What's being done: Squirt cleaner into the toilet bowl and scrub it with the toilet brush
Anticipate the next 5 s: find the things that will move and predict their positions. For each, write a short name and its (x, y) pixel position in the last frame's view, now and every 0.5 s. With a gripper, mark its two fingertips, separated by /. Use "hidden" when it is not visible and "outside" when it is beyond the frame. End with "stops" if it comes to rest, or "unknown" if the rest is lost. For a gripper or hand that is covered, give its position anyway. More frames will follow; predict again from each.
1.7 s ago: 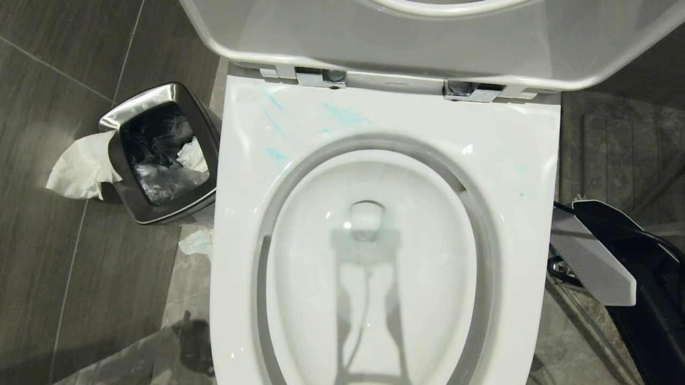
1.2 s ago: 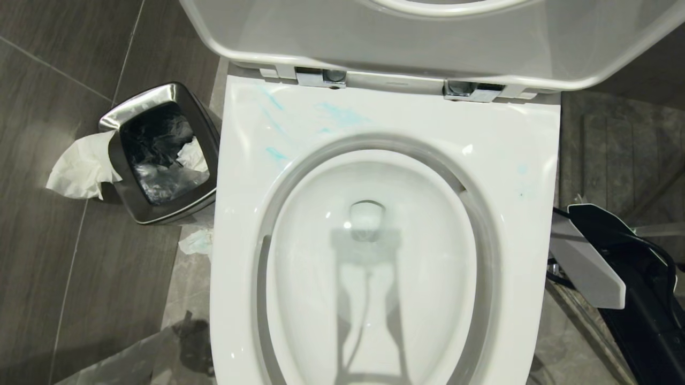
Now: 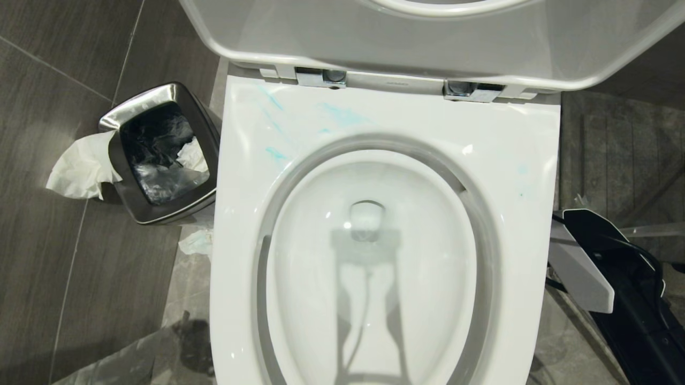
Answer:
white cleaner bottle with orange cap: hidden hidden hidden hidden hidden hidden (609, 84) (627, 81) (645, 83) (661, 90) (673, 106)
robot's right gripper: (456, 132)/(487, 126) (465, 127)/(486, 124) (482, 115)/(504, 112) (500, 95)/(524, 93) (534, 69)/(562, 68) (576, 52)/(607, 52) (607, 51)/(642, 52) (632, 68)/(668, 70) (655, 61)/outside outside outside

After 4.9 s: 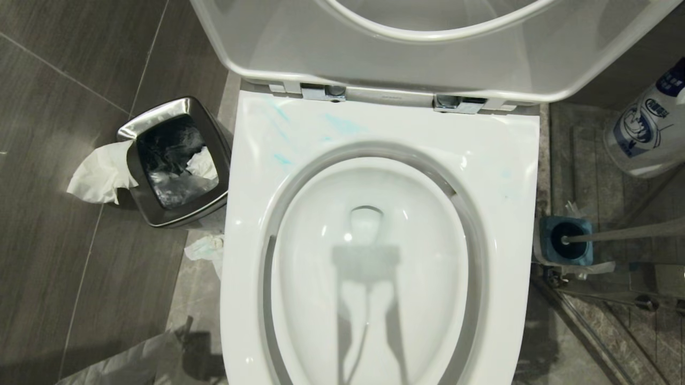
white cleaner bottle with orange cap: (672, 98) (677, 125) (678, 135) (676, 145) (674, 157) (670, 166) (647, 163) (599, 146) (541, 155) (515, 171) (506, 176)
robot's right gripper: outside outside outside outside outside outside (662, 129)/outside (571, 140)/(611, 133) (513, 156)/(549, 143) (490, 172)/(523, 158) (486, 174)/(519, 159)

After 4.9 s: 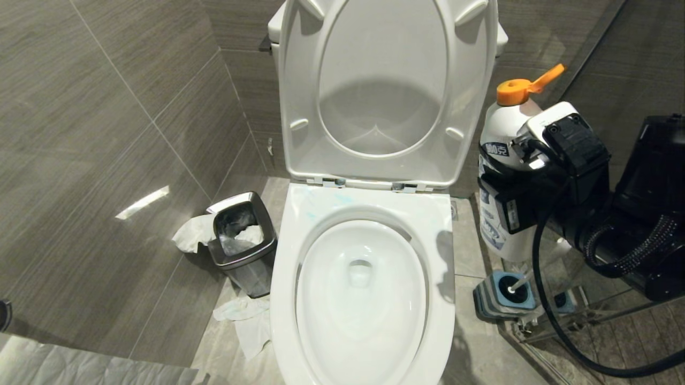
white cleaner bottle with orange cap: (510, 175) (498, 179) (487, 184) (482, 192) (482, 199) (482, 205) (483, 212) (467, 203) (470, 200) (482, 195) (489, 193)
robot's right gripper: (487, 174)/(520, 160) (484, 177)/(515, 160) (469, 190)/(497, 169) (471, 196)/(493, 170) (469, 201)/(483, 173) (474, 212)/(481, 183) (472, 213)/(474, 184) (459, 207)/(459, 178) (464, 208)/(462, 179) (471, 205)/(465, 178) (479, 204)/(469, 178)

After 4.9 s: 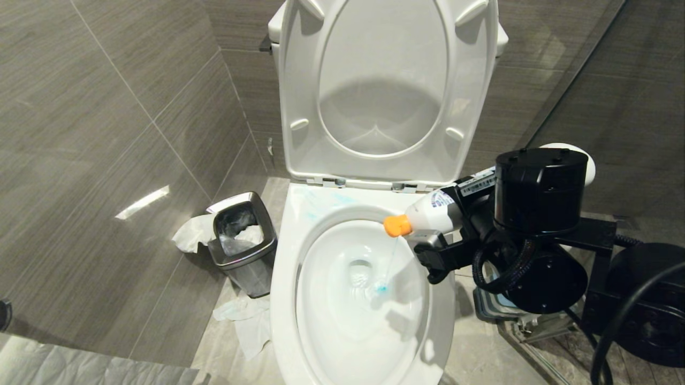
white cleaner bottle with orange cap: (491, 191) (484, 196) (471, 205) (451, 219) (439, 209) (468, 187) (499, 166) (552, 178) (551, 168) (520, 168) (504, 181)
robot's right gripper: (479, 204)/(469, 178) (470, 206)/(464, 179) (455, 211)/(454, 184) (433, 223)/(442, 198) (431, 209)/(450, 186) (445, 190)/(471, 171) (476, 168)/(504, 156) (539, 176)/(566, 165) (533, 165)/(560, 156) (506, 164)/(530, 158) (492, 173)/(514, 171)

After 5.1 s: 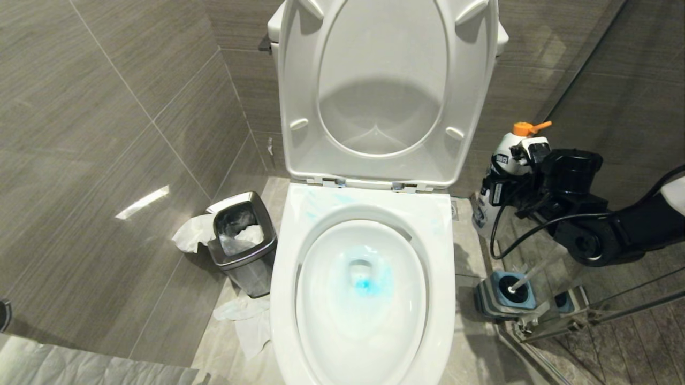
white cleaner bottle with orange cap: (502, 183) (494, 186) (487, 188) (484, 186) (480, 184) (471, 187) (470, 187) (469, 185) hidden hidden hidden
robot's right gripper: (491, 175)/(513, 174) (480, 176)/(500, 175) (476, 179)/(495, 178) (474, 178)/(494, 177) (471, 175)/(489, 173) (465, 172)/(484, 171) (465, 172)/(483, 170) (464, 165)/(482, 164) (464, 148)/(483, 148) (461, 155)/(479, 155) (464, 160)/(482, 160)

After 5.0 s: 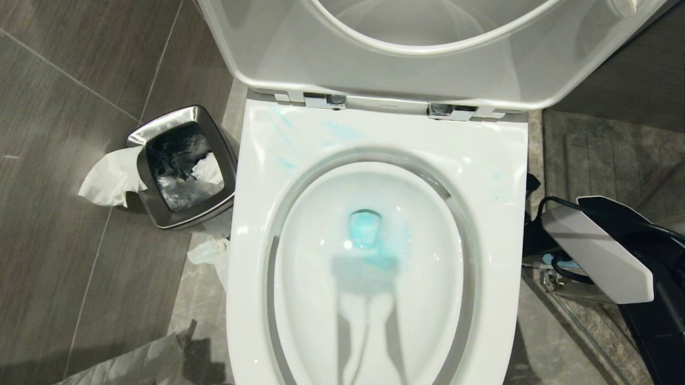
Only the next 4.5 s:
robot's right gripper: (464, 160)/(482, 160) (467, 164)/(486, 163) (469, 162)/(488, 161) (469, 162)/(488, 162) (464, 162)/(483, 162) (457, 163)/(476, 162) (454, 165)/(480, 164) (452, 172)/(486, 170) (457, 178)/(496, 175) (480, 188)/(507, 186)

